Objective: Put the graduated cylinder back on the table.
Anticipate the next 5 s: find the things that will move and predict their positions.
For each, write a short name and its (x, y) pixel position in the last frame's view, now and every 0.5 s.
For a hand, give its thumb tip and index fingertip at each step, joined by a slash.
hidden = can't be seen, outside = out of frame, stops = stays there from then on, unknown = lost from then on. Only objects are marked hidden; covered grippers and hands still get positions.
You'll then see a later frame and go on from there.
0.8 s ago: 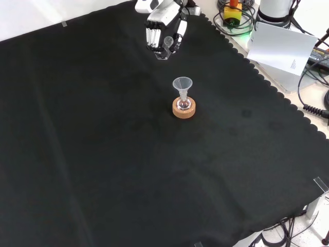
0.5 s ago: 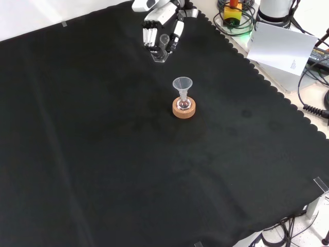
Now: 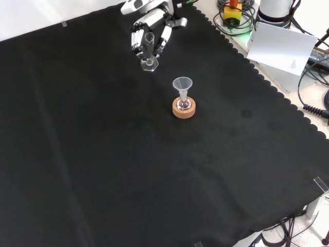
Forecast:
glass graduated cylinder: (149, 53) (143, 60) (136, 67) (132, 74) (132, 78) stops
white five-fingered robot hand: (156, 55)/(143, 55) (150, 62)/(137, 62) (143, 69)/(131, 69) (139, 75)/(127, 75) (138, 80)/(127, 79) (137, 82)/(126, 81) (136, 82)/(125, 81) (139, 80)/(119, 80) (144, 69)/(111, 67) (150, 50)/(110, 44) (154, 36)/(112, 28)

